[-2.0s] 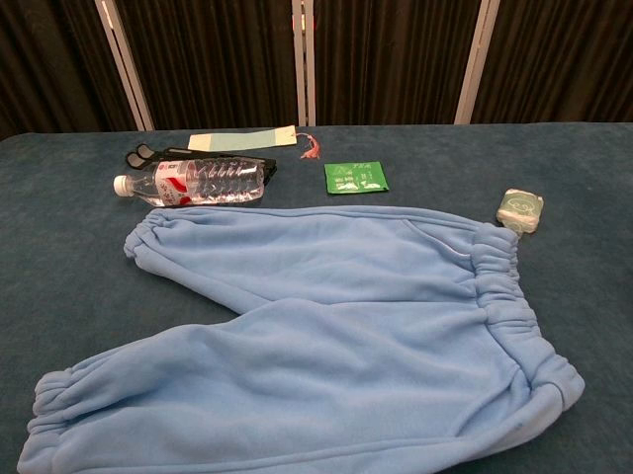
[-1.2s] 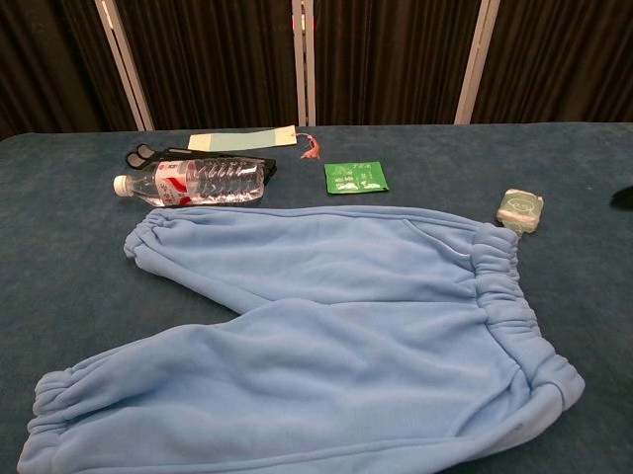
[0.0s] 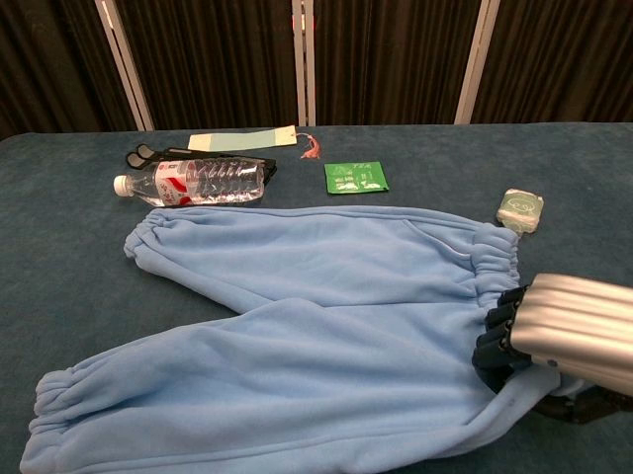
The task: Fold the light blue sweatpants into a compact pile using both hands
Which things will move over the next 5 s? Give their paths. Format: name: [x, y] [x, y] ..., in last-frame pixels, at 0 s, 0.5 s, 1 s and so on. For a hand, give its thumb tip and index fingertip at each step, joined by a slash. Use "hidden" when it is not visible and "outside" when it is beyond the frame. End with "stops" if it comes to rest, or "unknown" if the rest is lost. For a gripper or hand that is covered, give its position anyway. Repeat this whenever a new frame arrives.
light blue sweatpants: [311, 349] [303, 343] [303, 343] [303, 342] [307, 335] [315, 338] [331, 376] [328, 369] [356, 316] [372, 294] [370, 296]
left robot hand: outside [0, 341]/[5, 306] [0, 464]/[65, 435] [21, 462]/[93, 440] [57, 437]/[82, 424] [13, 422]/[23, 402] outside [0, 380]/[0, 355] [65, 267]/[49, 243] [145, 213]/[124, 190] [177, 222]/[158, 191]
right robot hand: [524, 401]/[497, 391] [490, 351]/[467, 336] [485, 344]/[461, 332] [484, 339]/[460, 327] [489, 340]/[464, 327] [516, 369]/[483, 352] [555, 454]/[518, 451] [546, 409]/[505, 389] [519, 296]/[495, 269] [505, 260]/[492, 240] [492, 274]/[468, 247]

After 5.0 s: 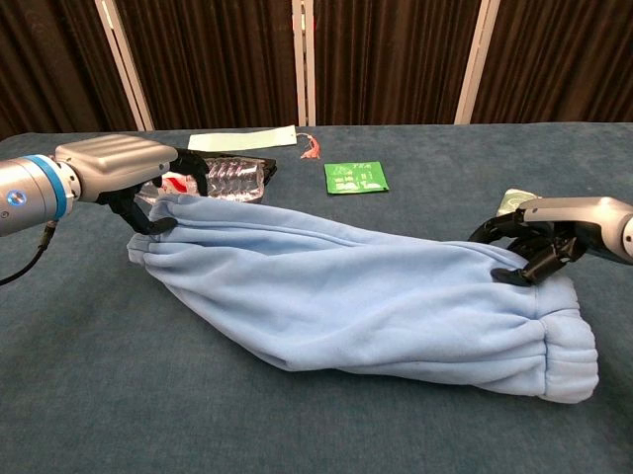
light blue sweatpants: [370, 296] [370, 296] [370, 296] [370, 296] [368, 296] [365, 298] [368, 298] [455, 331] [472, 339] [398, 316] [356, 307]
left robot hand: [177, 222]/[158, 191] [169, 184]/[166, 115] [48, 148]/[67, 78] outside outside outside outside outside outside outside outside
right robot hand: [492, 274]/[468, 247] [515, 279]/[475, 189] [578, 309]/[505, 227] [628, 384]/[497, 317] [599, 396]/[463, 331] [561, 395]/[448, 341] [539, 373]/[474, 355] [631, 403]/[598, 388] outside [440, 290]/[379, 279] [341, 292]/[281, 280]

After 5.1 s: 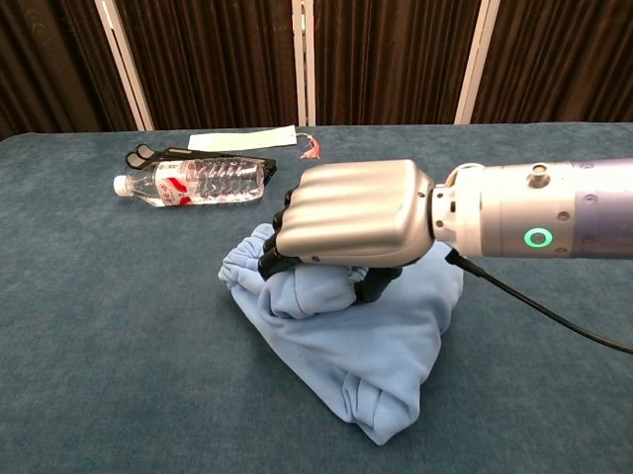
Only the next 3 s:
light blue sweatpants: [351, 306] [346, 298] [346, 298] [345, 298] [335, 296] stops
right robot hand: [326, 292]/[267, 280] [327, 281]/[203, 210] [340, 241]/[263, 176] [366, 244]/[329, 240] [299, 264]/[279, 274] [293, 250]/[266, 255] [451, 162]/[397, 113]

